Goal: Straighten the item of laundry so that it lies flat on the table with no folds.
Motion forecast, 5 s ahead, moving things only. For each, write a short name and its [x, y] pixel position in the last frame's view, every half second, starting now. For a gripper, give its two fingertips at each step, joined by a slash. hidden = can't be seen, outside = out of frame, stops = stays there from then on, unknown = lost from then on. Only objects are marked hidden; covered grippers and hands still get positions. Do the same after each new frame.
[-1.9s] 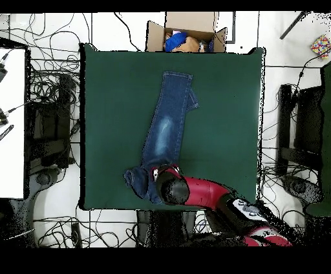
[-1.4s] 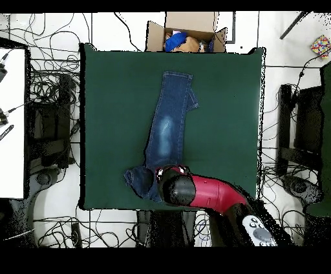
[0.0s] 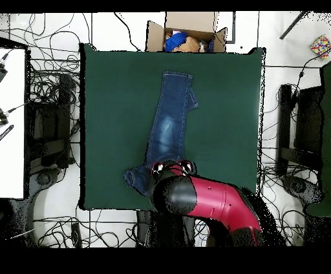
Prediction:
gripper: [171, 162]/[171, 162] [168, 155]/[168, 155] [170, 159]/[170, 159] [171, 155]/[180, 154] [177, 154]/[186, 154] [187, 152]/[196, 152] [186, 153]/[195, 153] [172, 157]/[180, 157] [165, 160]/[173, 159] [165, 163]/[173, 163] [171, 166]/[179, 165]

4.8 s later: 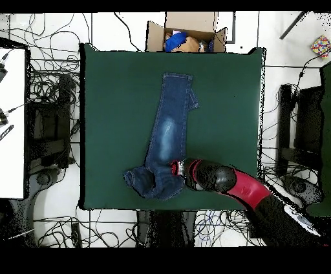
gripper: [169, 164]/[177, 163] [173, 168]/[181, 168] [174, 166]/[182, 165] [174, 162]/[182, 162] [178, 161]/[186, 161] [182, 162]/[190, 162] [182, 163]/[190, 162] [182, 170]/[190, 170] [180, 173]/[187, 173] [172, 178]/[179, 177] [169, 180]/[176, 178]

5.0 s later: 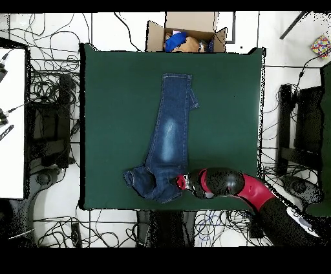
gripper: [169, 180]/[176, 178] [174, 177]/[181, 175] [177, 174]/[184, 172] [177, 173]/[184, 172] [177, 173]/[184, 171] [177, 169]/[183, 168] [176, 167]/[183, 166] [176, 167]/[183, 165] [172, 165]/[179, 164] [170, 165]/[177, 164] [172, 164]/[172, 164]

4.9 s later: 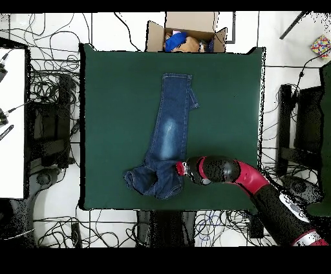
blue denim jeans: [164, 142] [164, 142] [167, 142] [172, 140] [178, 137] [181, 135] [176, 135] [168, 137] [154, 141] [141, 142] [130, 142]
gripper: [172, 165]/[172, 165] [172, 163]/[172, 163] [178, 166]/[178, 166] [184, 163]/[184, 163] [188, 160]/[188, 160] [191, 157]/[191, 157] [180, 157]/[180, 157] [163, 160]/[163, 160] [140, 169]/[140, 169] [113, 174]/[113, 174] [102, 169]/[102, 169]

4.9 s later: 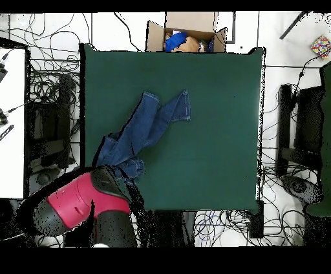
blue denim jeans: [131, 141] [122, 144] [108, 148] [105, 147] [145, 136] [174, 128] [182, 126] [203, 117] [227, 103] [243, 92] [256, 80]
gripper: [104, 170]/[104, 170] [96, 171]/[96, 171] [62, 178]/[62, 178] [77, 169]/[77, 169] [167, 147]/[167, 147] [208, 143]/[208, 143] [218, 132]/[218, 132] [242, 123]/[242, 123] [271, 102]/[271, 102] [294, 88]/[294, 88] [303, 70]/[303, 70]

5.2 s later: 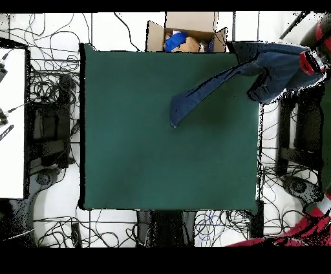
blue denim jeans: [261, 75] [276, 75] [273, 87] [272, 79] [258, 83] [239, 80] [207, 64] [182, 54] [169, 55] [168, 65] [168, 70]
gripper: [311, 61]/[311, 61] [325, 66]/[325, 66] [318, 75]/[318, 75] [312, 67]/[312, 67] [309, 66]/[309, 66] [273, 59]/[273, 59] [215, 32]/[215, 32] [193, 24]/[193, 24] [163, 25]/[163, 25] [168, 26]/[168, 26] [177, 53]/[177, 53]

